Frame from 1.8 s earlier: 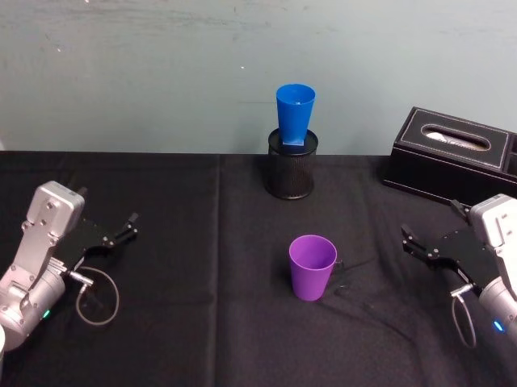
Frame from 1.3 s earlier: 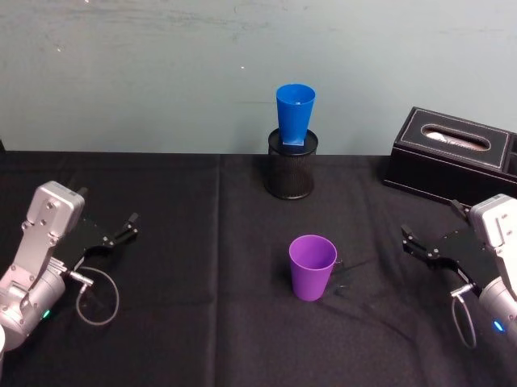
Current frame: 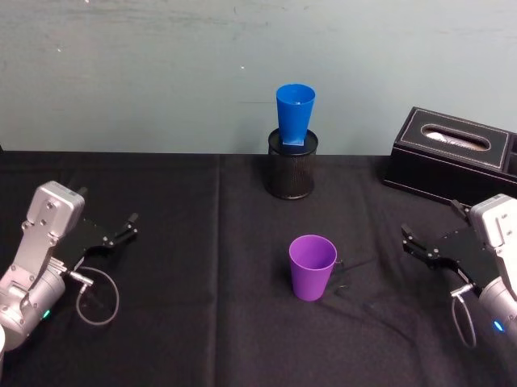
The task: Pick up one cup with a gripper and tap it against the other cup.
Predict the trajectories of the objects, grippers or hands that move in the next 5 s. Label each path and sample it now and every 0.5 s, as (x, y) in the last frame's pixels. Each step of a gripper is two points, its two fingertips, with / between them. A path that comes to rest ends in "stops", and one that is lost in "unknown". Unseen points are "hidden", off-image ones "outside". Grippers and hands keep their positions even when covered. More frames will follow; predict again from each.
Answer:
robot's right gripper: (405, 231)/(451, 207) (405, 231)/(451, 207) (405, 231)/(451, 207) (394, 234)/(437, 207) (372, 306)/(399, 262) (337, 304)/(363, 265) (313, 290)/(341, 255) (296, 279)/(326, 246) (288, 274)/(318, 242) (290, 272)/(316, 243) (292, 269)/(314, 245)

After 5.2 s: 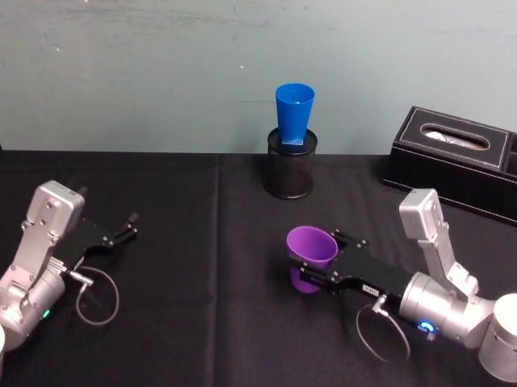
purple plastic cup: (310, 259) (305, 215) (304, 195) (303, 189) stops
robot's right gripper: (292, 260)/(314, 236) (284, 215)/(308, 190) (283, 197)/(307, 171) (282, 190)/(306, 164) stops

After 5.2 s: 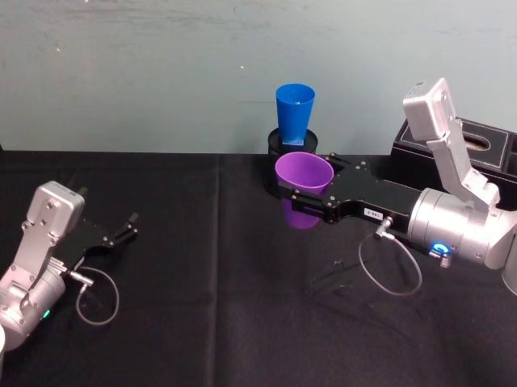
purple plastic cup: (303, 189) (309, 175) (308, 155) (302, 132) (300, 118) (301, 111) (302, 105) (302, 101) (303, 98) stops
robot's right gripper: (282, 190)/(306, 164) (287, 182)/(312, 158) (281, 148)/(308, 129) (279, 124)/(308, 108) (278, 109)/(307, 97) (281, 99)/(311, 88) (281, 97)/(311, 86) (283, 94)/(313, 83) (282, 89)/(312, 79) stops

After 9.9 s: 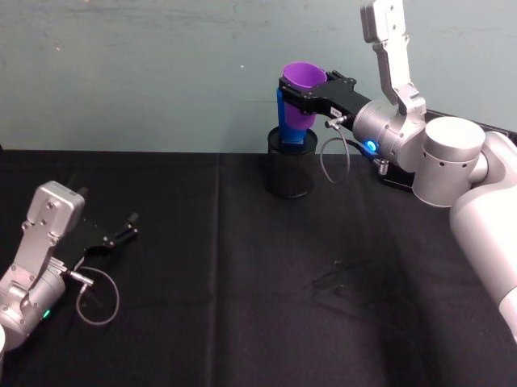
purple plastic cup: (303, 94) (304, 98) (307, 109) (310, 117) (313, 128) (317, 143) (318, 159) (317, 168) stops
robot's right gripper: (282, 86)/(312, 76) (283, 90)/(313, 80) (289, 99)/(318, 89) (289, 111)/(317, 97) (291, 121)/(319, 105) (295, 138)/(322, 121) (296, 155)/(321, 136) (295, 167)/(320, 146) stops

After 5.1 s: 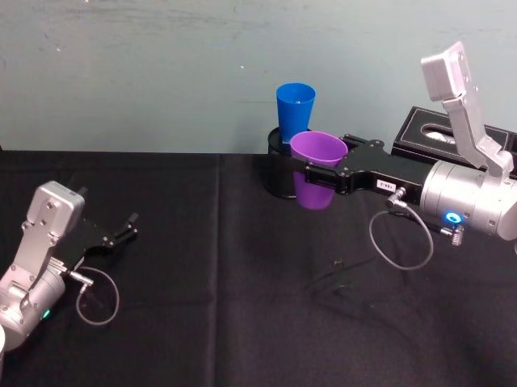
purple plastic cup: (317, 168) (317, 168) (317, 168) (317, 168) (317, 168) (320, 183) (323, 207) (324, 237) (321, 260) (320, 267) (320, 268)
robot's right gripper: (296, 165)/(320, 144) (296, 165)/(320, 144) (296, 165)/(320, 144) (296, 165)/(320, 144) (296, 165)/(320, 144) (296, 165)/(320, 144) (299, 194)/(322, 172) (307, 244)/(328, 220) (302, 265)/(322, 240) (302, 269)/(322, 244) (302, 271)/(321, 247)

